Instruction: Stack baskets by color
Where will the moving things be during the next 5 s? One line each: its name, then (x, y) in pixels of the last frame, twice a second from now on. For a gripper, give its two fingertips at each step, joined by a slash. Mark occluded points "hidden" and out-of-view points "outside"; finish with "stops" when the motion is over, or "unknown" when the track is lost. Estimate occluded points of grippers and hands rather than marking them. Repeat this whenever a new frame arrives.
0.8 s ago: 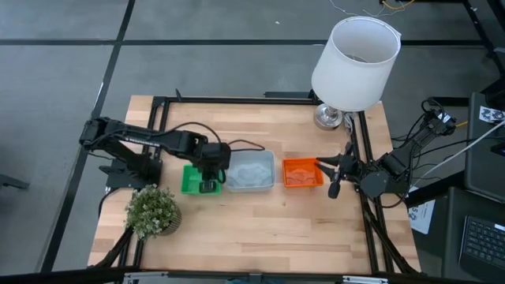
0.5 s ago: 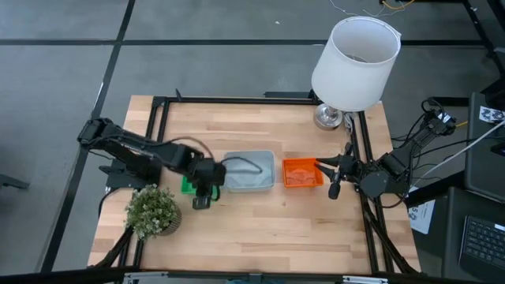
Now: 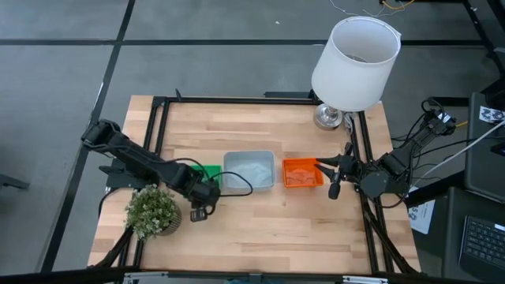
robot's left gripper: (206, 200)/(206, 203) (204, 195)/(204, 198) (212, 193)/(212, 196) (219, 172)/(219, 176) (226, 171)/(226, 174) (225, 179)/(224, 182) (237, 193)/(236, 196) (235, 193)/(235, 196) (227, 183)/(226, 187) (203, 180)/(202, 184) (197, 177)/(196, 180)
robot's right gripper: (314, 164)/(316, 160) (314, 164)/(316, 160) (314, 164)/(316, 160) (314, 164)/(316, 160) (314, 164)/(316, 160) (314, 164)/(316, 160) (314, 164)/(316, 160) (314, 165)/(316, 161) (315, 171)/(316, 166) (317, 171)/(318, 166) (316, 177)/(315, 172)

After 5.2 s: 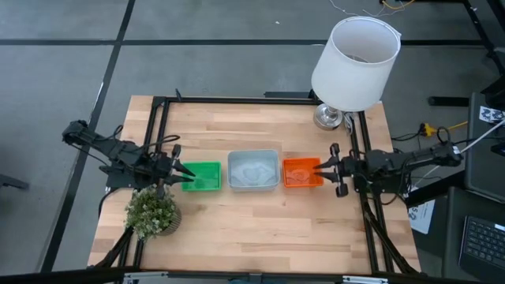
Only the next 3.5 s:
robot's right gripper: (314, 174)/(313, 169) (312, 172)/(312, 167) (312, 164)/(312, 160) stops

